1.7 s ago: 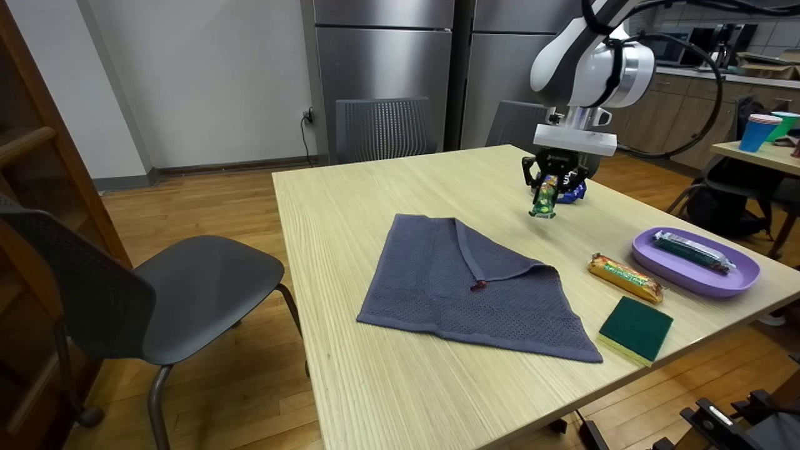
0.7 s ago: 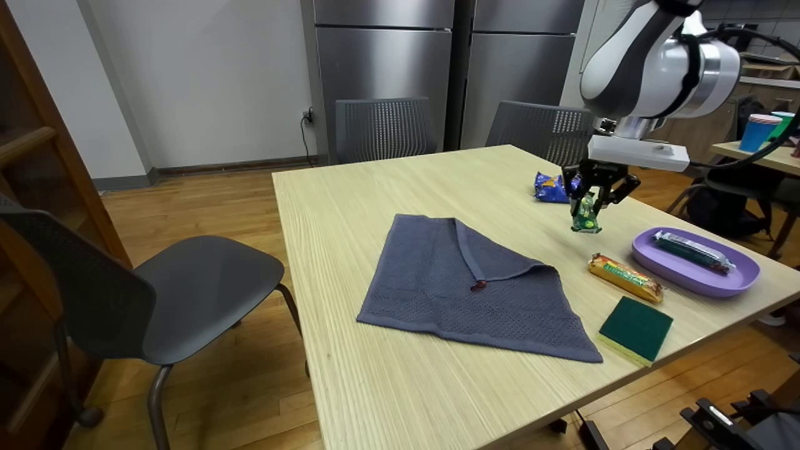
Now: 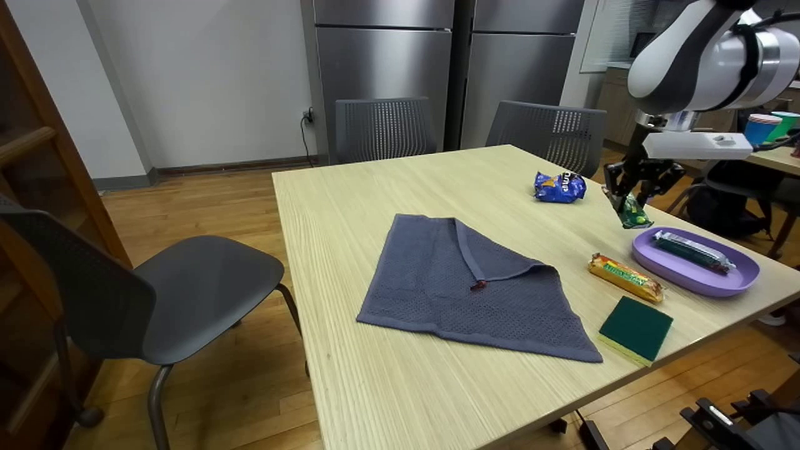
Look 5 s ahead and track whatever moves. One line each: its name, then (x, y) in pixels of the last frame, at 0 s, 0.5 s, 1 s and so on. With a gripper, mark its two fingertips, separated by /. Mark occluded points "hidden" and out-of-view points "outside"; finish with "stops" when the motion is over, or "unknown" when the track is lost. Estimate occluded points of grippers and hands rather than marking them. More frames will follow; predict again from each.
green snack bar: (626, 207) (650, 217) (664, 231) (673, 241) (678, 246) (685, 250) (688, 251) (683, 254) stops
gripper: (635, 210)/(618, 211) (658, 217)/(642, 220) (674, 229)/(660, 234) (680, 242)/(667, 248) (681, 244)/(669, 251) (692, 247)/(680, 254) (694, 249)/(682, 256) (699, 246)/(678, 257) (700, 233)/(669, 250) (684, 227)/(654, 243) (662, 232)/(634, 245)

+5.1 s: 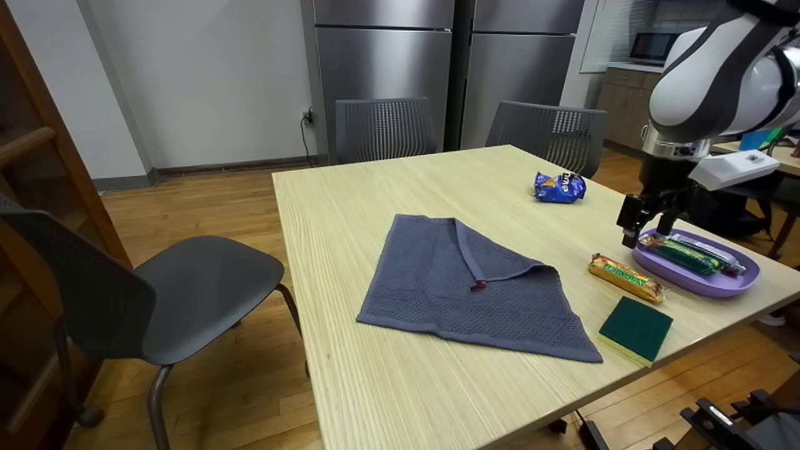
orange snack bar: (626, 278) (626, 278) (626, 278) (626, 278) (626, 278) (626, 278) (626, 278) (626, 278) (625, 276) (629, 269) (640, 258)
gripper: (660, 233)/(631, 246) (645, 247)/(618, 261) (631, 251)/(606, 268) (626, 252)/(602, 268) (624, 253)/(600, 269) (625, 253)/(600, 269) (625, 258)/(600, 274) (619, 267)/(604, 276) (616, 267)/(605, 275) (617, 259)/(606, 266) (629, 246)/(618, 253)

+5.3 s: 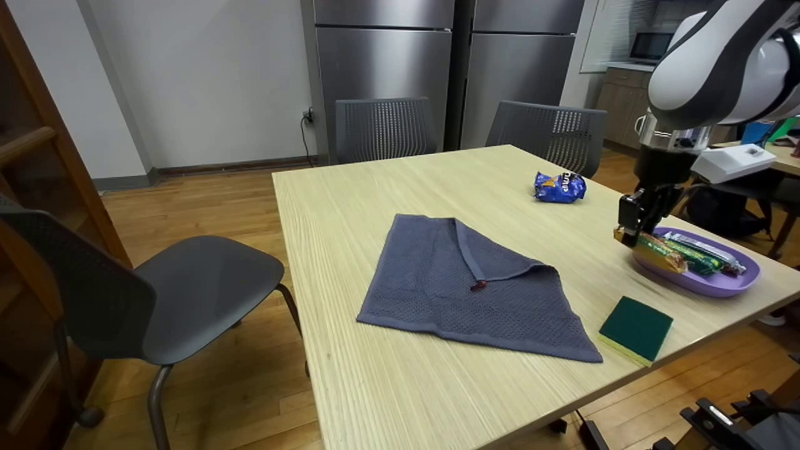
orange snack bar: (651, 250) (670, 248) (672, 250) (673, 253) (674, 255) (674, 258) stops
gripper: (641, 239)/(629, 245) (661, 237)/(649, 242) (672, 236)/(659, 241) (666, 239)/(653, 244) (666, 247)/(653, 252) (667, 248)/(654, 253) (674, 244)/(651, 253) (676, 240)/(648, 251) (660, 236)/(633, 247) (632, 233)/(605, 244) (603, 231)/(576, 242)

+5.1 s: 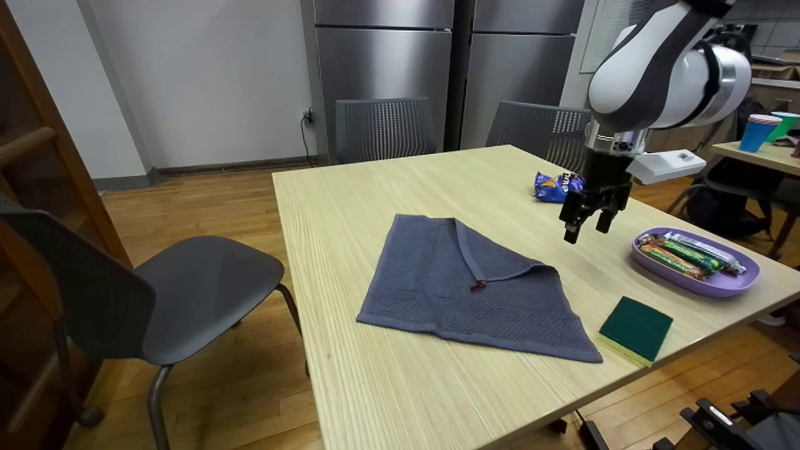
gripper: (600, 231)/(573, 242) (571, 229)/(543, 239) (549, 227)/(518, 237) (548, 227)/(517, 237) (547, 231)/(516, 242) (539, 230)/(506, 239) (522, 228)/(486, 235) (510, 225)/(473, 230) (500, 226)/(463, 230) (494, 228)/(457, 231) (490, 230)/(454, 233)

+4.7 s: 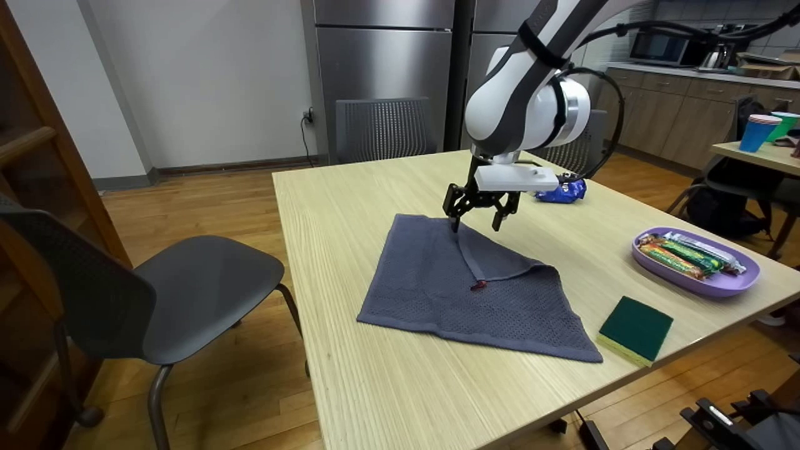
grey-blue towel: (465, 289) (465, 289) (465, 289) (465, 289) (467, 288) (470, 284) (482, 271) (492, 261) (501, 253) (510, 247) (521, 244)
gripper: (493, 229)/(456, 232) (487, 231)/(454, 233) (474, 234)/(462, 234) (469, 234)/(467, 234) (472, 234)/(470, 234) (481, 223)/(480, 223) (494, 209)/(493, 209) (506, 200)/(505, 200) (520, 192)/(518, 192) (533, 188)/(532, 188) (550, 187)/(549, 187)

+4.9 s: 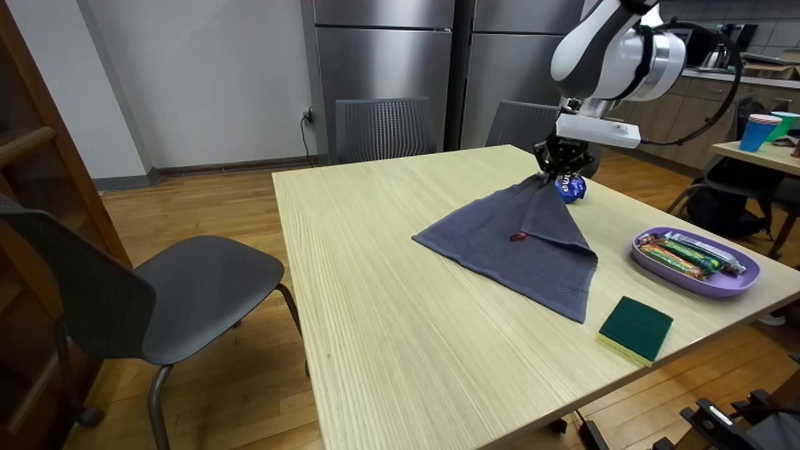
grey-blue towel: (520, 244) (527, 245) (533, 248) (544, 249) (556, 250) (568, 251) (580, 247) (589, 244) (600, 245) (611, 248) (620, 251)
gripper: (548, 187)/(547, 187) (564, 193)/(563, 193) (576, 200)/(574, 200) (586, 208)/(584, 208) (598, 211)/(597, 211) (619, 205)/(617, 205) (635, 197)/(633, 197) (645, 192)/(644, 192) (665, 196)/(663, 196) (687, 206)/(685, 206) (709, 218)/(707, 218)

